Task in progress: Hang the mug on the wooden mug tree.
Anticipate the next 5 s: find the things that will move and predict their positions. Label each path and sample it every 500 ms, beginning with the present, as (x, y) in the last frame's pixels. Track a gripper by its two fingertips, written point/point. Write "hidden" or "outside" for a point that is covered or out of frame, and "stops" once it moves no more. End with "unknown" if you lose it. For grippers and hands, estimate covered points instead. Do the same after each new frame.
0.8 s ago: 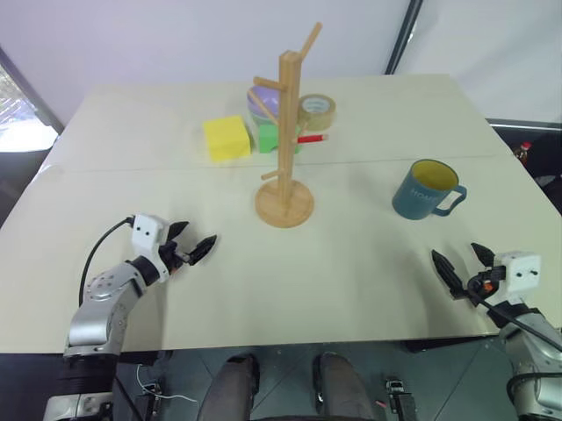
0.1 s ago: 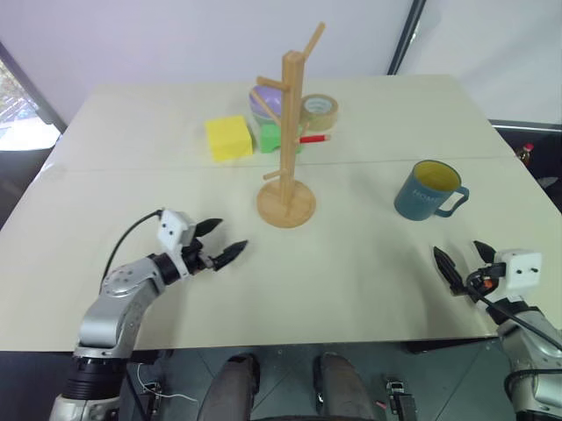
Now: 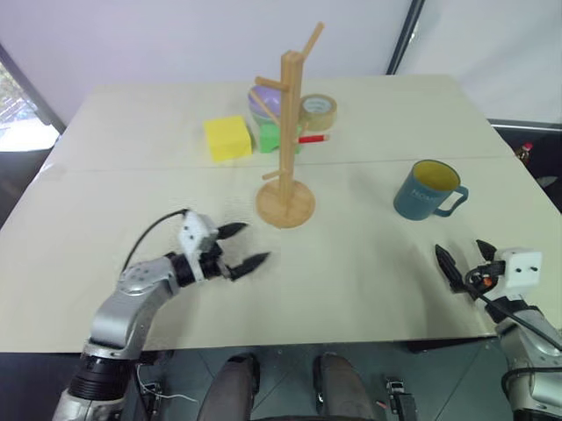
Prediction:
teal mug with yellow interior: (428, 189) (428, 189) (423, 186) (420, 188) (385, 181) (351, 174) (334, 172) (317, 170) (310, 170) stops
left gripper: (248, 225)/(270, 253) (310, 232)/(327, 274) (310, 230)/(327, 271) (307, 228)/(324, 268) (273, 207)/(293, 241) (247, 190)/(270, 221) (241, 185)/(264, 217) (235, 181)/(258, 213) stops
right gripper: (436, 244)/(477, 239) (440, 216)/(482, 217) (436, 203)/(464, 205) (440, 193)/(453, 193) (409, 166)/(414, 162) (373, 147)/(377, 141) (351, 143)/(354, 137) (330, 139)/(332, 133) (319, 141)/(323, 131) (331, 137)/(342, 112) (358, 129)/(376, 100)

